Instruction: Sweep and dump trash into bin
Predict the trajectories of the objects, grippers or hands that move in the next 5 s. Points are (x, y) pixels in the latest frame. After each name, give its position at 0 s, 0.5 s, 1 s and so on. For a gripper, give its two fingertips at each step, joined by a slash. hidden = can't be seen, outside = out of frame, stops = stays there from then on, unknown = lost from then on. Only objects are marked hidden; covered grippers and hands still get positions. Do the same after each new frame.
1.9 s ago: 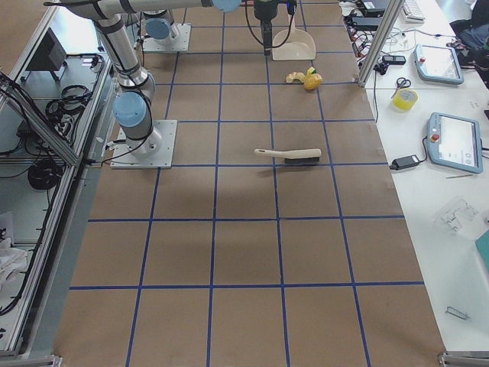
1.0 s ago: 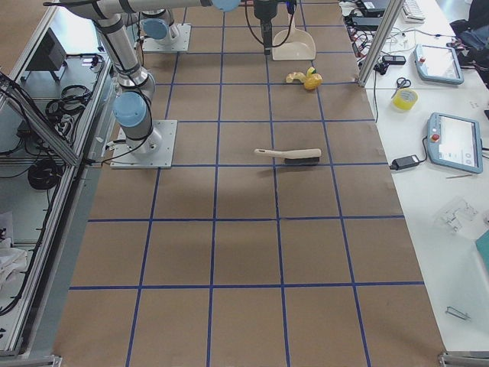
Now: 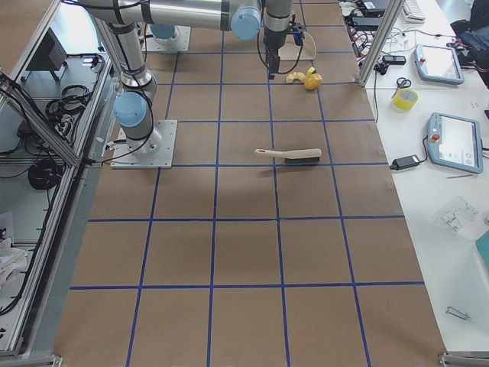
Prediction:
beige hand brush: (292, 155) (292, 155) (292, 155) (292, 155) (292, 155) (292, 155) (292, 155) (292, 155) (296, 141) (302, 116) (310, 101)
robot's left gripper: (292, 1)/(279, 8) (305, 3)/(289, 5) (305, 10)/(290, 11) (299, 17)/(284, 17) (297, 20)/(284, 20) (295, 22)/(286, 21) (294, 23)/(288, 22) stops
robot's right gripper: (268, 64)/(271, 79) (267, 93)/(270, 109) (268, 120)/(271, 137) (268, 135)/(271, 152) (265, 143)/(266, 159) (264, 146)/(265, 160) (263, 150)/(263, 158) (263, 152)/(264, 157) (268, 143)/(269, 148) (275, 107)/(276, 111) (288, 96)/(289, 100)

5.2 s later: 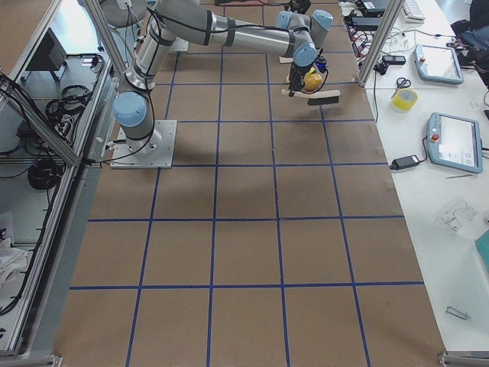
beige hand brush: (315, 96) (308, 87) (302, 77) (300, 70) (298, 63) (296, 56) (297, 49) (297, 43) (298, 37) (301, 41) (305, 46)
curved bread piece: (295, 77) (295, 75) (295, 72) (293, 67) (291, 63) (289, 58) (288, 55) (287, 52) (286, 50) (286, 47) (286, 45)
yellow-orange lumpy food item: (313, 81) (311, 76) (310, 71) (308, 65) (305, 58) (303, 51) (301, 48) (300, 46) (299, 43) (299, 40) (299, 37)
yellow-green sponge piece: (311, 72) (311, 68) (310, 65) (311, 59) (312, 54) (313, 49) (312, 48) (311, 47) (311, 46) stops
robot's right gripper: (289, 92)/(290, 96) (283, 82)/(285, 85) (278, 74)/(279, 77) (274, 65)/(274, 69) (271, 56)/(271, 60) (270, 49)/(269, 53) (270, 41)/(269, 45) (272, 31)/(270, 35) (273, 24)/(271, 28) (273, 26)/(271, 30) (280, 39)/(279, 43)

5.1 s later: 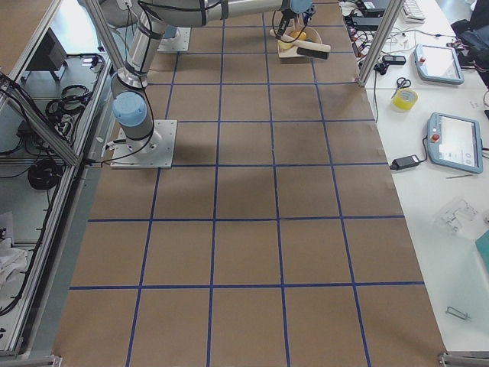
beige hand brush: (306, 47) (309, 79) (304, 111) (298, 143) (295, 153) stops
beige dustpan: (300, 41) (302, 19) hidden hidden hidden hidden hidden hidden hidden hidden hidden
robot's left gripper: (296, 14)/(290, 14) outside outside outside outside outside outside outside outside outside outside
robot's right gripper: (281, 43)/(280, 47) (279, 77)/(279, 81) (274, 122)/(274, 127) (269, 148)/(269, 154) (266, 150)/(266, 155) (264, 151)/(265, 156) (263, 152)/(264, 157) (263, 152)/(263, 158) (263, 149)/(264, 160) (264, 146)/(265, 162) (270, 130)/(271, 147)

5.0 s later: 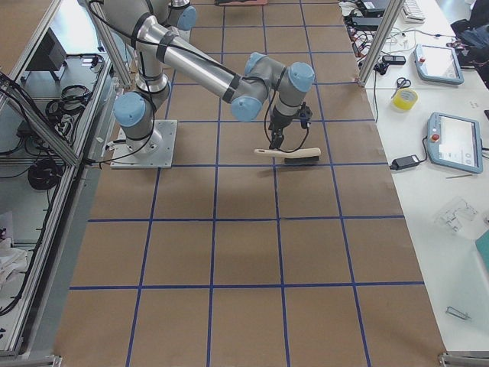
beige dustpan: hidden hidden hidden hidden hidden hidden hidden (290, 1) (294, 10) (301, 27) (303, 36)
robot's left gripper: outside outside outside outside outside outside outside outside outside (304, 9)/(298, 9) (302, 17)/(296, 17)
robot's right gripper: (270, 133)/(271, 150) (272, 96)/(272, 115) (277, 68)/(276, 86) (269, 37)/(266, 51) (264, 27)/(265, 41) (271, 37)/(273, 52) (271, 37)/(274, 52) (270, 38)/(272, 53) (267, 45)/(269, 59) (267, 44)/(269, 59) (271, 42)/(272, 56)

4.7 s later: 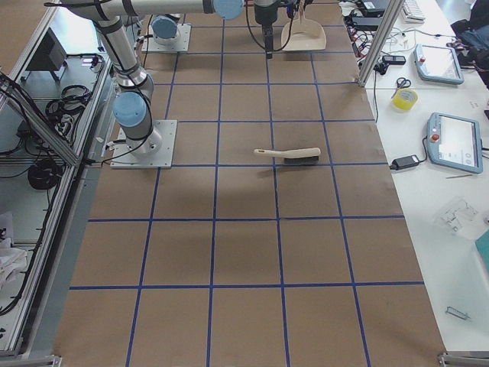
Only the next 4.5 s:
beige dustpan: (303, 34) (302, 38) (301, 42) (294, 45) stops
robot's left gripper: (303, 13)/(297, 13) (301, 19)/(296, 19) (296, 21)/(291, 21) (295, 23)/(290, 23) (302, 20)/(289, 19) (306, 12)/(291, 15) outside/(281, 0) outside outside outside

